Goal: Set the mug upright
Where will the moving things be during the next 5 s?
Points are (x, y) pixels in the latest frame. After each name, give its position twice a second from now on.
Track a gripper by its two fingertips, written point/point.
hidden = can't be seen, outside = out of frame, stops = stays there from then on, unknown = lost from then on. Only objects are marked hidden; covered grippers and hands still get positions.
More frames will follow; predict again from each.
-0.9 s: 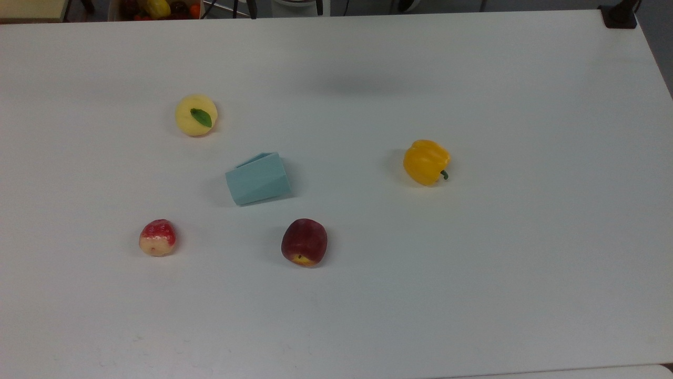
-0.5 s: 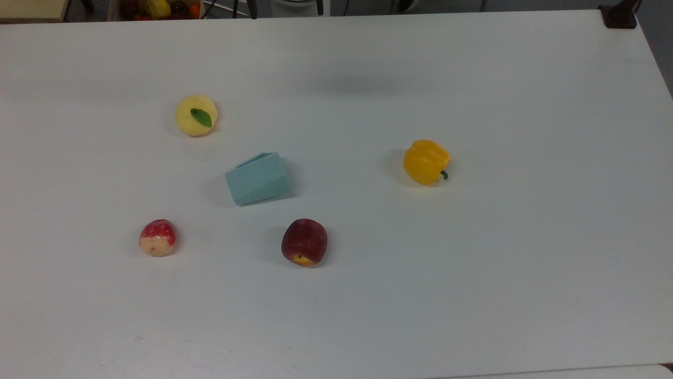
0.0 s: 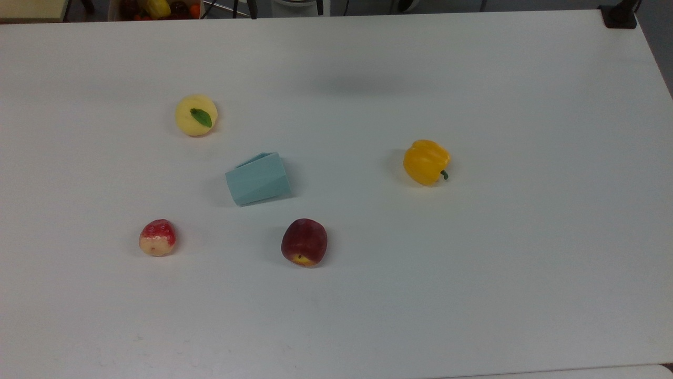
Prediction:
teal faceted mug: (259, 179) (259, 179) (259, 179) (259, 179) (259, 179) (259, 179) (259, 179) (259, 179) (256, 180) (242, 185) (242, 177)
black two-finger gripper: (253, 18)/(321, 15) (254, 18)/(321, 15) (256, 19)/(323, 15) (259, 29)/(326, 26) (268, 59)/(331, 62) (264, 106)/(321, 113) (267, 142)/(317, 153) (255, 159)/(298, 170) (233, 164)/(275, 175) (220, 171)/(255, 179) (221, 171)/(249, 169)

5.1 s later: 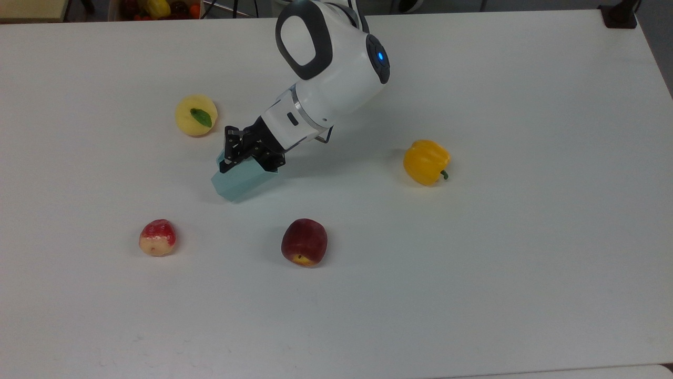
teal faceted mug: (243, 175) (261, 145) (299, 90) (303, 90) (302, 99) (298, 109) (297, 116) (297, 122) stops
black two-finger gripper: (222, 171)/(248, 166) (238, 143)/(257, 135) (275, 93)/(290, 83) (283, 100)/(296, 89) (283, 112)/(296, 99) (280, 122)/(292, 109) (277, 127)/(291, 115) (265, 123)/(299, 116) (258, 85)/(313, 86) (264, 38)/(323, 42) outside

